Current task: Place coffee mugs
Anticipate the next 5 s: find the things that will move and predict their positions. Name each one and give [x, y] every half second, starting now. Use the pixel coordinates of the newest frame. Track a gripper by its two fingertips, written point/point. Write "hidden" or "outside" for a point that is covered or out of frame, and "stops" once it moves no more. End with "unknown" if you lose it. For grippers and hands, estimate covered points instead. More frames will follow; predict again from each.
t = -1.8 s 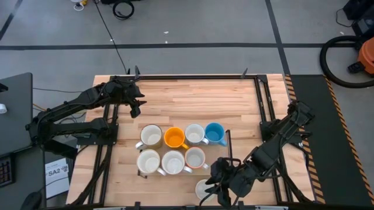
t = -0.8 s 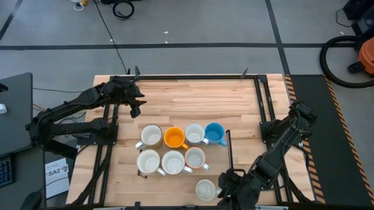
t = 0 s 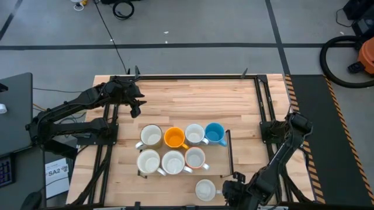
robot's right gripper: [227, 202]/[228, 195] [225, 197]/[226, 190] [227, 198]/[228, 191] [230, 203]/[231, 197] [222, 198]/[222, 192] [221, 196]/[221, 190] [220, 194]/[220, 188] [221, 194]/[221, 188] [221, 195]/[220, 188] [219, 199]/[219, 190] [211, 206]/[211, 196]

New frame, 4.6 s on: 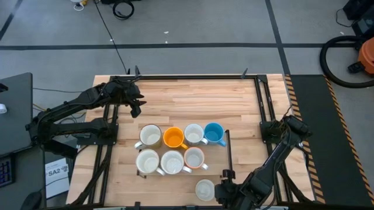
white mug with teal base: [207, 190] [207, 190] [207, 190] [207, 190] [207, 190] [208, 188] [208, 190] [207, 194] [208, 194] [216, 187] [224, 177]
robot's right gripper: [218, 201]/[218, 191] [210, 208]/[210, 198] [208, 209]/[207, 199] [211, 205]/[209, 196] [212, 202]/[210, 194] [211, 200]/[209, 194] [209, 200]/[208, 198] [207, 207]/[207, 205] [209, 207]/[208, 205] [216, 203]/[216, 202] [226, 189]/[226, 188]

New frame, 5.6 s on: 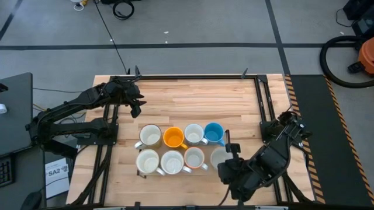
robot's right gripper: [223, 174]/[222, 172] [218, 167]/[218, 165] [215, 167]/[215, 166] [215, 169]/[215, 166] [215, 169]/[215, 165] [215, 170]/[215, 164] [216, 172]/[216, 165] [232, 167]/[228, 159] [242, 139]/[239, 131] [239, 132]/[236, 125] [249, 120]/[247, 114]

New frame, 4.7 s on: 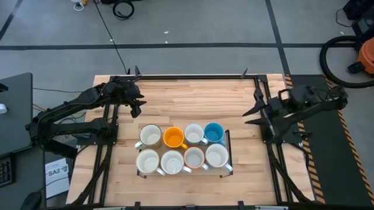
robot's left gripper: [145, 96]/[147, 102] [145, 96]/[147, 102] [145, 96]/[147, 102] [145, 96]/[147, 102] [144, 95]/[146, 101] [129, 106]/[129, 112] [113, 123]/[110, 131] [124, 125]/[119, 132] [132, 124]/[129, 131] [139, 128]/[137, 136] [144, 127]/[144, 134]
robot's right gripper: [244, 125]/[241, 118] [250, 120]/[248, 114] [244, 122]/[243, 116] [239, 118]/[239, 112] [233, 117]/[234, 112] stops

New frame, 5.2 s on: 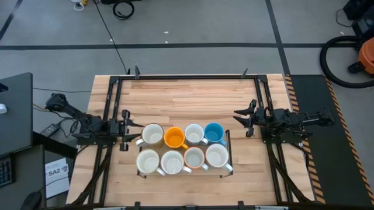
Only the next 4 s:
robot's left gripper: [144, 127]/[144, 134] [146, 123]/[146, 130] [147, 120]/[147, 127] [143, 117]/[142, 126] [143, 120]/[142, 129] stops

